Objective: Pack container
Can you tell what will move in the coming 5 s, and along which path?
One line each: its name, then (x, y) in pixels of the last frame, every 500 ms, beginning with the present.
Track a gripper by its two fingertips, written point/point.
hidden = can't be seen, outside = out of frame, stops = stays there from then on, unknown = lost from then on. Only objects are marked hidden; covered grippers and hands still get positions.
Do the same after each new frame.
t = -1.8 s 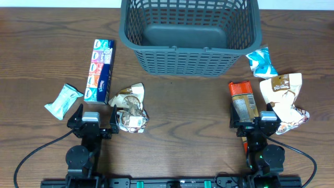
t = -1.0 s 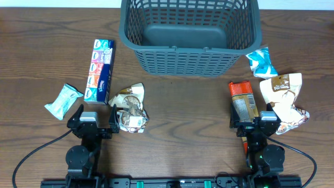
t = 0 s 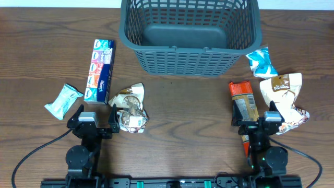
robot's right gripper: (239, 102)/(268, 102) (245, 90)/(279, 87) (250, 89)/(285, 86) (245, 88)/(277, 88) (252, 107)/(283, 111) (252, 108)/(283, 108) (244, 104)/(272, 101) (236, 108)/(260, 106) (235, 108)/(256, 106) (247, 110)/(253, 109) (251, 109)/(252, 109)

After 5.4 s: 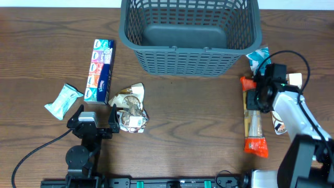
orange spaghetti packet: (254, 116) (273, 92) (287, 70) (269, 48) (231, 28) (200, 16) (195, 39) (192, 57) (192, 63) stops
robot's right gripper: (254, 101)/(254, 101) (278, 76)/(278, 76) (292, 68)/(292, 68) (282, 31)/(282, 31) (223, 10)/(223, 10) (198, 2)/(198, 2) (185, 35)/(185, 35) (180, 53)/(185, 45) (185, 18)/(196, 4) (310, 19)/outside (282, 70)/(314, 72)

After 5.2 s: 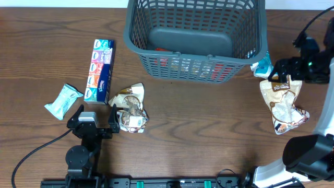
beige pouch with brown label: (283, 103) (283, 103) (283, 103) (283, 103) (283, 103) (282, 103) (280, 102) (299, 71) (276, 45) (222, 29) (198, 27)
robot's right gripper: (273, 79)/(302, 80) (274, 91)/(300, 91) (274, 88)/(299, 82) (281, 96)/(304, 93) (277, 99)/(300, 97) (273, 107)/(290, 106) (279, 104)/(279, 104) (286, 85)/(286, 85) (330, 4)/(330, 4) outside (196, 40)/(196, 40)

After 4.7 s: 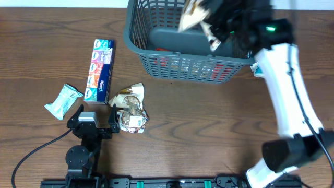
beige pouch with brown label: (200, 22) (197, 30) (193, 37) (189, 45) stops
robot's right gripper: (204, 20)/(204, 20) (195, 53)/(195, 51) (192, 55)/(196, 46) (208, 5)/outside (296, 10)/(325, 7) (284, 33)/(306, 31) (268, 51)/(287, 49) (257, 59)/(274, 57) (251, 62)/(268, 60) (250, 67)/(266, 65) (257, 67)/(259, 67)

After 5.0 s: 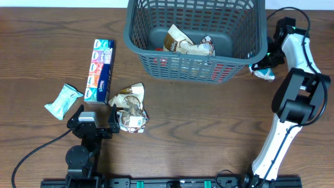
blue and white snack bag: (262, 66) (270, 49) (278, 31) (286, 11) (275, 4) (216, 16) (198, 29) (190, 40) stops
robot's left gripper: (84, 106)/(112, 106) (84, 106)/(112, 106) (84, 106)/(112, 106) (84, 106)/(112, 106) (84, 106)/(112, 106) (84, 106)/(112, 106) (84, 106)/(112, 106) (84, 106)/(112, 106) (84, 106)/(112, 106) (87, 111)/(114, 109) (79, 100)/(108, 98)
robot's right gripper: (257, 67)/(259, 67) (260, 59)/(261, 59) (279, 29)/(280, 29) (287, 3)/(288, 3) outside (206, 15)/(207, 14) (197, 31)/(197, 30) (192, 37)/(195, 28) (209, 2)/outside outside (312, 41)/outside

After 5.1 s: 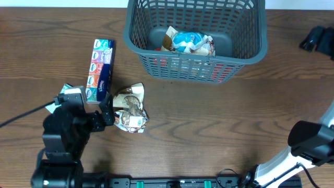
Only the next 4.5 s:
robot's left gripper: (77, 100)/(108, 97) (76, 116)/(107, 114) (81, 114)/(111, 112) (104, 103)/(132, 110) (103, 96)/(131, 102) (106, 91)/(133, 89) (104, 106)/(131, 101) (111, 107)/(137, 106) (114, 109)/(139, 110) (114, 117)/(138, 118)
robot's right gripper: (305, 47)/outside (264, 84)/(287, 94) (252, 90)/(275, 99) stops

